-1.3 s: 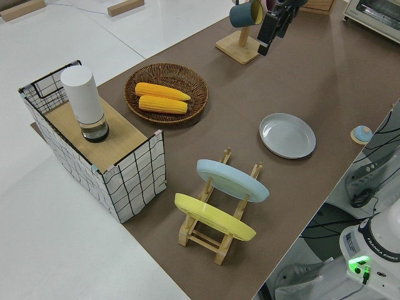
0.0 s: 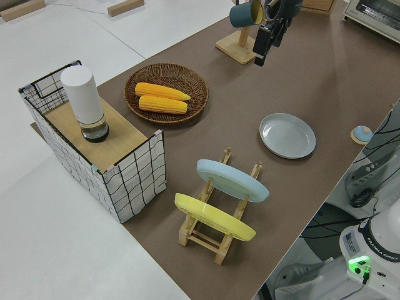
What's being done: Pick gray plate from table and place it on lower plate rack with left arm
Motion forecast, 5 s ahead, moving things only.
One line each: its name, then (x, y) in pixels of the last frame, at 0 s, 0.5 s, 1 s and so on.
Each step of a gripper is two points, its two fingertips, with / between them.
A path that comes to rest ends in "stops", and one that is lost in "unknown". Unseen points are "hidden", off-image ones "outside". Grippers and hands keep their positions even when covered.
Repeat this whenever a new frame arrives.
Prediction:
gray plate: (288, 136) (288, 136) (288, 136) (288, 136) (288, 136) (288, 136) (287, 136) (286, 136) (283, 132) (277, 127) (273, 129)
black robot gripper: (258, 65)/(276, 46) (260, 88)/(276, 69) (261, 111)/(276, 92) (263, 133)/(277, 114) (266, 146)/(278, 126) (269, 159)/(280, 139) (271, 158)/(279, 145) (274, 155)/(277, 149) (273, 149)/(274, 146) (269, 141)/(270, 138) (269, 139)/(270, 136)

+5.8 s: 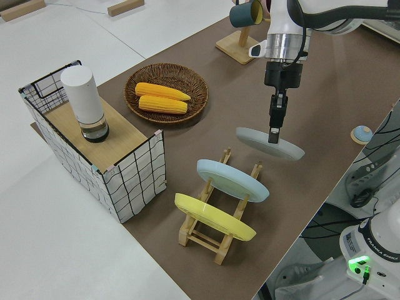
gray plate: (270, 144) (262, 147) (254, 150) (253, 147) (251, 144) (249, 141) (247, 144) (246, 145) (246, 146) (246, 149) (246, 152)
black robot gripper: (273, 142)/(274, 139) (267, 142)/(267, 139) (260, 141)/(261, 138) (259, 137)/(261, 134) (259, 132)/(260, 130) (258, 128)/(259, 126) (256, 132)/(257, 129) (255, 133)/(257, 130) (259, 123)/(262, 118) (264, 104)/(270, 94) (270, 85)/(277, 71)

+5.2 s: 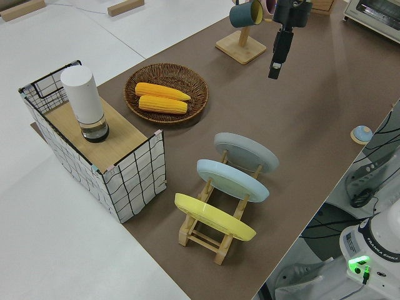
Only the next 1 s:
black robot gripper: (273, 77)/(281, 62) (276, 65)/(290, 49) (279, 57)/(296, 40)

